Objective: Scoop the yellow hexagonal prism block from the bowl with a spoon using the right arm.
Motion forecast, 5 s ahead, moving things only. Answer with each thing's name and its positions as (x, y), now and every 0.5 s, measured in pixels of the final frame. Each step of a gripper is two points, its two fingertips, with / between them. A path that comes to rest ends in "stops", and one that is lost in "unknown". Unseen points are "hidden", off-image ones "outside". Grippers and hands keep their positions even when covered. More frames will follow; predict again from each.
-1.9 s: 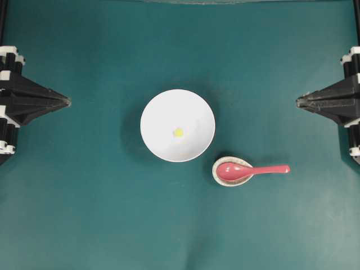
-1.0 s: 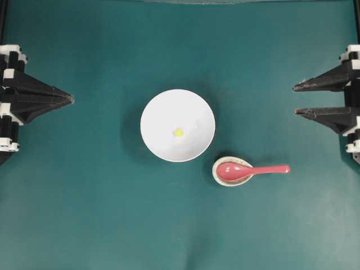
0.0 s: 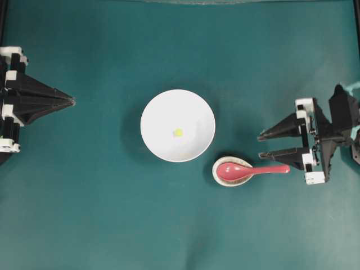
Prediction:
red ceramic spoon: (249, 171) (249, 171) (249, 171) (249, 171) (249, 171) (249, 171) (249, 171) (249, 172) (250, 162) (246, 139) (234, 111)
robot's right gripper: (266, 161)/(263, 129) (263, 175)/(260, 144) (261, 182)/(259, 152) (261, 182)/(260, 153) (261, 182)/(260, 155) (261, 182)/(259, 156) (260, 184)/(257, 157) (259, 181)/(257, 161) (264, 178)/(261, 157) (261, 153)/(260, 132) (244, 117)/(247, 98)

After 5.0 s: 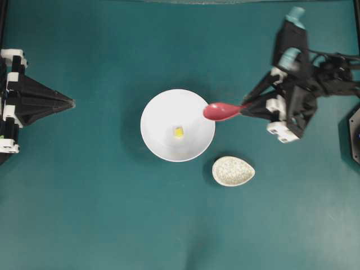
red ceramic spoon: (233, 110) (214, 108) (209, 113) (203, 121) (192, 119) (180, 116) (182, 113) (193, 118) (208, 129) (201, 133) (194, 136)
robot's right gripper: (242, 116)/(246, 97) (218, 116)/(222, 97) (213, 121)/(217, 102) (205, 130)/(208, 112) (190, 130)/(193, 111) (179, 123)/(182, 104) (181, 120)/(184, 100) (198, 121)/(202, 101) (209, 135)/(211, 115) (201, 139)/(204, 120) (195, 143)/(198, 124)

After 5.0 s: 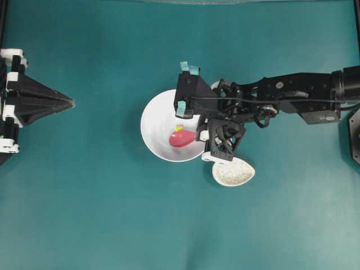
red ceramic spoon: (194, 136) (182, 132) (173, 127) (180, 125) (198, 126) (204, 128) (199, 129) (190, 128) (178, 123) (178, 118) (200, 119)
yellow hexagonal prism block: (179, 129) (179, 129) hidden (179, 131) (179, 130) (179, 130) (176, 128) (170, 125) (184, 138) (182, 136) (182, 136)
robot's right gripper: (195, 143)/(198, 124) (183, 140)/(185, 121) (174, 136)/(176, 116) (183, 133)/(186, 113) (204, 138)/(207, 118) (209, 137)/(213, 118) (205, 139)/(209, 120) (189, 134)/(193, 116) (179, 130)/(183, 111) (179, 126)/(182, 106) (201, 126)/(206, 106)

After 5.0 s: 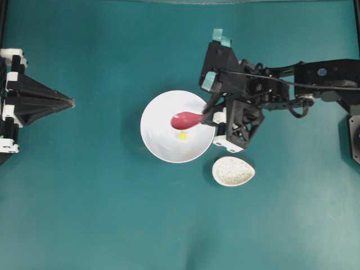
red ceramic spoon: (200, 119) (203, 122) (205, 125) (191, 121) (180, 116) (187, 110) (206, 111) (215, 114) (217, 117) (213, 117) (212, 122)
robot's right gripper: (201, 126)/(206, 106) (214, 129)/(219, 110) (204, 132)/(210, 114) (188, 128)/(193, 110) (180, 123)/(185, 104) (188, 116)/(193, 96) (206, 118)/(211, 99) (218, 121)/(225, 102) (219, 125)/(226, 106) (214, 125)/(221, 106) (214, 133)/(220, 114)

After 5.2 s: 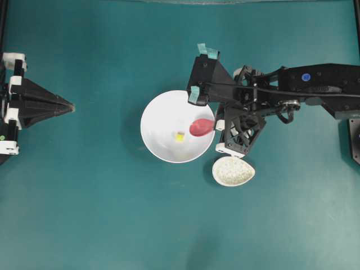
red ceramic spoon: (212, 124) (205, 128) (204, 129) (199, 131) (190, 132) (184, 129) (179, 126) (175, 124) (175, 124) (175, 124) (175, 120)
yellow hexagonal prism block: (179, 137) (179, 137) (179, 137) (176, 136) (169, 133) (163, 128) (157, 124) (154, 121) stops
robot's left gripper: (73, 105)/(73, 110) (69, 104)/(69, 109) (69, 104)/(69, 109) (67, 103)/(67, 108) stops
robot's right gripper: (215, 132)/(221, 112) (206, 131)/(208, 110) (209, 133)/(211, 113) (206, 136)/(208, 116) (189, 139)/(191, 119) (180, 138)/(182, 118) (176, 133)/(179, 113) (176, 131)/(179, 111) (176, 131)/(179, 111) (175, 130)/(178, 110) (176, 125)/(178, 105)

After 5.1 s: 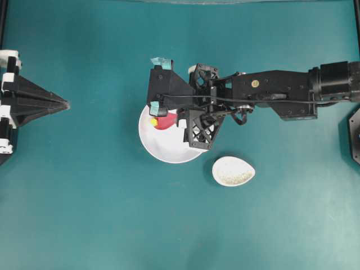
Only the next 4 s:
red ceramic spoon: (175, 119) (175, 119) (177, 120) (182, 124) (189, 128) (193, 129) (193, 124) (191, 116) (189, 115)
yellow hexagonal prism block: (154, 121) (153, 121) (153, 123) (157, 127) (164, 129) (168, 129) (170, 124) (170, 116) (168, 115)
robot's right gripper: (175, 125)/(178, 105) (175, 125)/(178, 105) (176, 128)/(179, 108) (184, 131)/(188, 112) (196, 136)/(199, 118) (197, 137)/(201, 119) (197, 133)/(199, 113) (201, 125)/(202, 103) (198, 124)/(200, 102)

